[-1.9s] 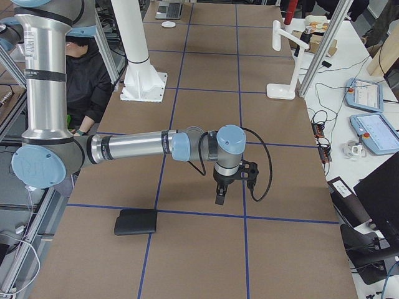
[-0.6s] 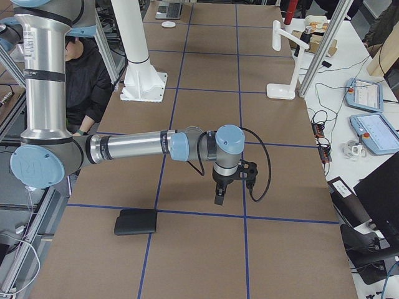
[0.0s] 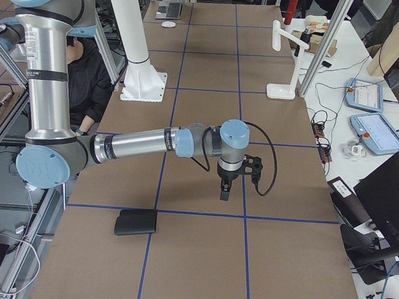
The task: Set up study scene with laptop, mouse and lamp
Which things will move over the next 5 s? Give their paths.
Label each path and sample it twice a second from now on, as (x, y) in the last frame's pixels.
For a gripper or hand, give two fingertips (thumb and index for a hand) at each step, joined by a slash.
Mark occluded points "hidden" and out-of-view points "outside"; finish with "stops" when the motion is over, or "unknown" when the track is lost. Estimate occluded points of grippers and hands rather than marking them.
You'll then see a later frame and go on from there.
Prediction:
green-handled reacher stick: (64, 174) (67, 170) (69, 166) (69, 166) (69, 167) (62, 170) (49, 175) (36, 179) (29, 179) (42, 178) (55, 176)
robot's right gripper: (227, 177)/(224, 198) (225, 178)/(223, 198) (224, 172)/(221, 193) (224, 167)/(221, 187) (225, 166)/(222, 187) (226, 164)/(223, 185) (226, 163)/(223, 183) stops

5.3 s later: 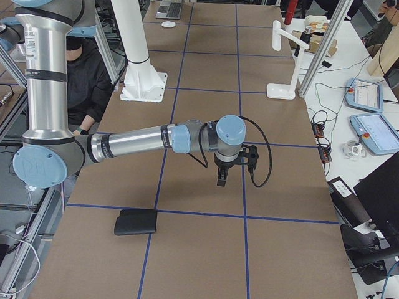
grey laptop: (171, 8) (176, 7) (180, 5) (187, 3) (194, 2) (204, 7) (215, 14) (219, 23) (220, 34) (220, 45) (220, 52)
green-handled reacher stick: (62, 176) (50, 181) (39, 187) (39, 190) (49, 192) (44, 191) (36, 191) (37, 191) (44, 192) (51, 193) (49, 193)
robot's left gripper: outside outside outside outside outside outside outside outside (233, 7)/(233, 8) (233, 19)/(234, 19) (238, 27)/(238, 28)
robot's right gripper: (224, 161)/(221, 181) (224, 161)/(221, 181) (222, 162)/(220, 183) (218, 160)/(215, 181) (209, 159)/(206, 180) (207, 158)/(204, 179) (209, 157)/(205, 178) stops

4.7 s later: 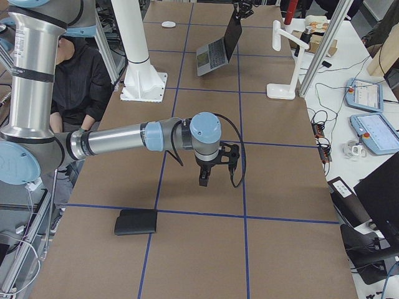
grey laptop: (221, 49) (220, 54) (217, 58) (218, 60) (220, 61) (222, 63) stops
green-handled reacher stick: (54, 193) (45, 193) (48, 195) (50, 195) (51, 194) (52, 193) (56, 190) (62, 185) (67, 173) (72, 159) (75, 149)
hand on the right: (70, 138)/(68, 146) (70, 138)/(67, 146) (70, 138)/(67, 146) (70, 138)/(68, 146) (70, 138)/(68, 146) (70, 138)/(68, 146) (69, 139)/(68, 147) (69, 139)/(68, 147) (68, 130)/(67, 140) (67, 119)/(67, 131) (65, 110)/(65, 125)
robot's left gripper: (236, 24)/(237, 24) (236, 31)/(237, 31) (233, 36)/(234, 36) (234, 38)/(235, 39) (237, 41)/(238, 41) (240, 43)/(241, 44) (240, 45)/(241, 45) (241, 46)/(241, 46) (240, 47)/(242, 47) (236, 43)/(247, 47) (240, 35)/(253, 39)

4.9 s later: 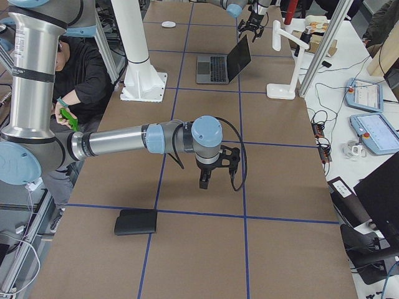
green-handled reacher stick: (76, 149) (74, 149) (72, 148) (71, 148) (71, 148) (71, 148) (72, 148) (71, 148) (71, 148) (69, 160) (66, 172)
hand on the left: outside (59, 95)/(62, 106) (57, 95)/(60, 105) (56, 95)/(57, 103) (57, 96)/(59, 103) (58, 98)/(60, 104) (59, 99)/(61, 105) (60, 99)/(62, 105) (60, 100)/(62, 106) (63, 112)/(63, 118) (66, 125)/(65, 131)
hand on the right: (66, 110)/(66, 125) (62, 109)/(62, 123) (58, 108)/(59, 121) (54, 107)/(56, 120) (55, 107)/(57, 120) (56, 108)/(57, 121) (57, 108)/(58, 122) (58, 108)/(58, 122) (59, 108)/(59, 122) (62, 118)/(63, 130) (65, 129)/(68, 139)
robot's left gripper: (238, 38)/(251, 42) (239, 25)/(253, 28) (234, 15)/(248, 18) (234, 11)/(246, 14) (234, 11)/(246, 14) (233, 15)/(244, 18) (232, 16)/(244, 19) (232, 16)/(243, 20) (231, 18)/(242, 22) stops
robot's right gripper: (210, 162)/(206, 184) (211, 161)/(207, 182) (208, 165)/(205, 186) (191, 185)/(194, 207) (175, 189)/(176, 211) (178, 180)/(182, 200) (173, 182)/(182, 201) (165, 194)/(174, 212) (161, 198)/(170, 216) (158, 201)/(166, 219) (153, 205)/(162, 223)

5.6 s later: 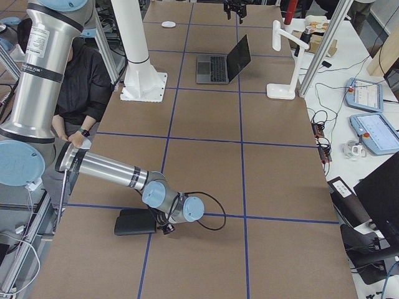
black mouse pad: (136, 222) (134, 221) (133, 221) (131, 220) (130, 220) (128, 219) (134, 211) (140, 203) (146, 194) (160, 174) (173, 152)
green-handled reacher stick: (64, 186) (64, 186) (64, 185) (65, 179) (66, 172) (67, 165) (69, 164) stops
robot's left gripper: (229, 20)/(240, 24) (229, 21)/(239, 25) (228, 22)/(239, 26) (228, 22)/(238, 27) (227, 23)/(238, 28) (227, 23)/(238, 28) (227, 23)/(238, 28) (227, 23)/(238, 27) (227, 23)/(238, 27) (222, 17)/(231, 23) (217, 14)/(223, 21)
robot's right gripper: (150, 208)/(158, 226) (146, 209)/(154, 227) (142, 210)/(150, 229) (140, 211)/(148, 228) (139, 210)/(148, 228) (139, 210)/(146, 225) (140, 217)/(140, 217) (143, 208)/(143, 208) (151, 182)/(151, 182) (162, 163)/(162, 163) (175, 140)/(175, 140)

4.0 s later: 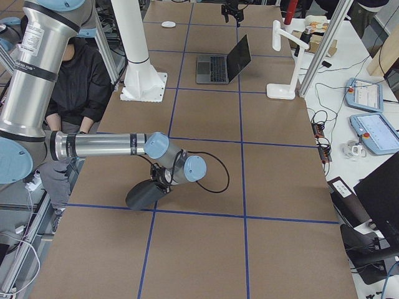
black mouse pad: (147, 194) (160, 173) (174, 151) (184, 131) (192, 112) (195, 103) (195, 102) (197, 101) (199, 100) (202, 99) (205, 98)
hand on the left: (63, 138)/(61, 145) outside outside outside (66, 147)/(64, 156) (60, 119)/(58, 125) (50, 70)/(46, 69) (45, 51)/(42, 47) (45, 51)/(41, 46) (34, 54)/(36, 50) (23, 56)/(31, 56)
robot's left gripper: (227, 23)/(237, 27) (222, 17)/(231, 23) (217, 13)/(222, 21) (215, 11)/(217, 20) (216, 7)/(217, 17) (218, 3)/(218, 12) (219, 1)/(219, 10) stops
robot's right gripper: (151, 181)/(151, 181) (163, 162)/(163, 162) (176, 139)/(176, 139) (191, 111)/(191, 112) (196, 93)/(196, 93) (200, 90)/(200, 90) (199, 91)/(199, 91) (198, 91)/(198, 91) (204, 88)/(204, 88) (209, 87)/(209, 87) (213, 84)/(213, 84)

